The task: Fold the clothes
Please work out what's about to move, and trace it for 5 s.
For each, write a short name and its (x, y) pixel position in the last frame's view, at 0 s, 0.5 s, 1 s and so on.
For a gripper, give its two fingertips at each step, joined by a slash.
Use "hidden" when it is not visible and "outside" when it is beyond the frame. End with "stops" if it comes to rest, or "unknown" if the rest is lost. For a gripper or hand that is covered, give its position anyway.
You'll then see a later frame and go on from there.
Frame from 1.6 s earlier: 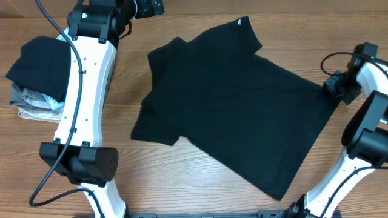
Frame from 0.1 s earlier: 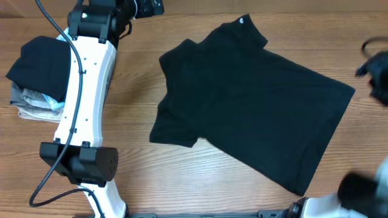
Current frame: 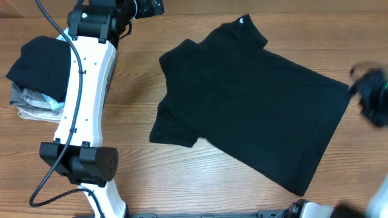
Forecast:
robot's left gripper: (127, 0)/outside (127, 0)/outside (127, 0)/outside (127, 0)/outside (127, 0)/outside (127, 0)/outside outside (123, 75)/(151, 71) (142, 124)/(164, 122) (147, 136)/(167, 134) (156, 135)/(156, 135)
robot's right gripper: (342, 102)/(358, 120) (296, 160)/(307, 177) (286, 170)/(293, 185) (287, 178)/(292, 192) (287, 183)/(288, 188) (285, 182)/(285, 183) stops

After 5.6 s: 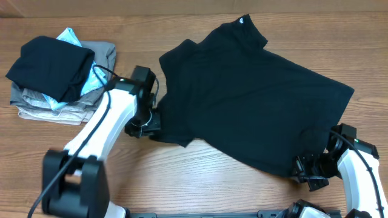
black T-shirt: (249, 101) (245, 105) (248, 97) (251, 95) (254, 94) stops
robot's left gripper: (151, 133)/(152, 133) (145, 139)/(145, 139) (149, 102)/(149, 102) (170, 81)/(170, 81) (183, 70)/(183, 70) (198, 64)/(198, 64) (199, 66)/(199, 66) (198, 60)/(199, 60) (189, 47)/(207, 48) (163, 72)/(178, 72) (169, 70)/(180, 70)
robot's right gripper: (289, 177)/(289, 177) (290, 181)/(290, 181) (297, 168)/(297, 168) (300, 156)/(300, 156) (304, 145)/(304, 145) (314, 149)/(314, 149) (318, 144)/(318, 144) (318, 135)/(320, 140) (314, 109)/(332, 133) (311, 125)/(314, 128) (304, 148)/(305, 148)

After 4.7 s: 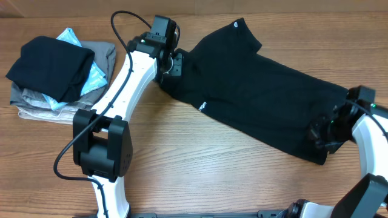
black T-shirt: (255, 93) (255, 93) (245, 93) (228, 94) stops
robot's left gripper: (166, 69)/(180, 69) (171, 73)/(180, 73) (159, 91)/(161, 91) (148, 96)/(153, 95) (117, 49)/(149, 38) (100, 52)/(132, 39) stops
robot's right gripper: (304, 138)/(304, 139) (306, 148)/(307, 148) (309, 150)/(311, 151) (315, 144)/(318, 148) (271, 104)/(279, 106) (204, 106)/(219, 95) (193, 108)/(203, 96) (190, 111)/(199, 99) (189, 111)/(195, 102) (192, 100)/(192, 100) (200, 89)/(200, 89)

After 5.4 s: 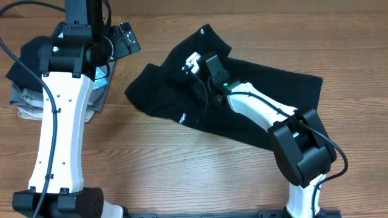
robot's right gripper: (195, 86)/(207, 75) (244, 77)/(265, 72) (255, 108)/(271, 100) (245, 120)/(257, 109) (244, 123)/(252, 115) (249, 121)/(249, 120) (255, 115)/(255, 115) (264, 104)/(276, 102) (293, 122)/(300, 125) (294, 135)/(300, 139) (296, 117)/(306, 123)

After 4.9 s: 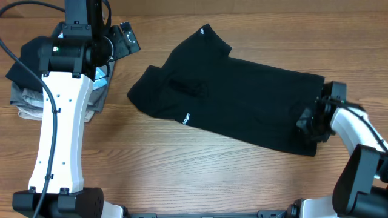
robot's right gripper: (297, 128)/(308, 135) (252, 82)/(259, 83) (182, 97)/(186, 96) (179, 97)/(181, 96) (186, 91)/(188, 90) (198, 83)/(202, 81) (209, 51)/(215, 50) (231, 37)/(242, 35) (225, 45)/(237, 44) (222, 49)/(235, 48) (222, 49)/(234, 49)

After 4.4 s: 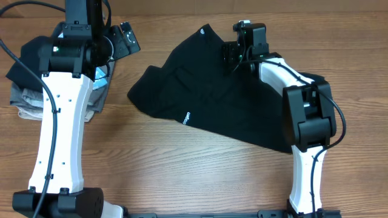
black T-shirt: (230, 94) (230, 94) (230, 94) (230, 94) (230, 94) (230, 94) (230, 94) (231, 96) (231, 100) (231, 103) (232, 105)
robot's right gripper: (222, 49)/(236, 47) (222, 49)/(234, 49) (219, 49)/(231, 48) (225, 48)/(225, 48) (220, 49)/(228, 48) (220, 48)/(226, 48) (220, 46)/(220, 46) (207, 47)/(207, 47) (194, 86)/(194, 86) (194, 100)/(201, 95) (206, 71)/(218, 67)

